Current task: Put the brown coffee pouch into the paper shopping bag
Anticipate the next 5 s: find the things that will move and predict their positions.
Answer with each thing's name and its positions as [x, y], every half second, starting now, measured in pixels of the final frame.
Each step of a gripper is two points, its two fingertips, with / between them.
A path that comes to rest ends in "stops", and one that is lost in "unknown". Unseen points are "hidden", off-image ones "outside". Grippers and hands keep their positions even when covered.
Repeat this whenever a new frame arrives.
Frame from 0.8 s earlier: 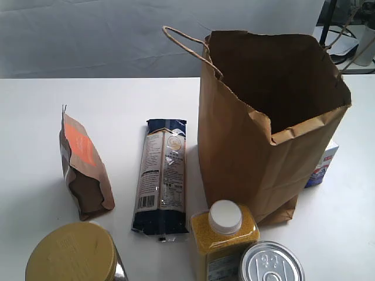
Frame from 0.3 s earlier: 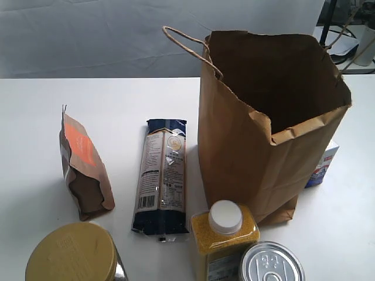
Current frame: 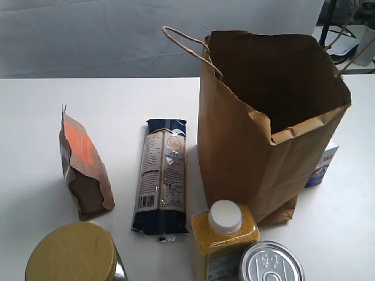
brown coffee pouch with orange label: [85, 166] [85, 166] [85, 166] [85, 166] [81, 166] [63, 148] [33, 84] hidden [295, 1] [292, 37] [291, 63]
robot's right gripper: outside [280, 18]/[280, 18] [63, 84]/[63, 84] [22, 126]/[70, 112] [56, 176]/[82, 165] [58, 145]/[63, 143] outside/[3, 31] outside outside [285, 32]/[291, 30] [253, 49]/[303, 28]

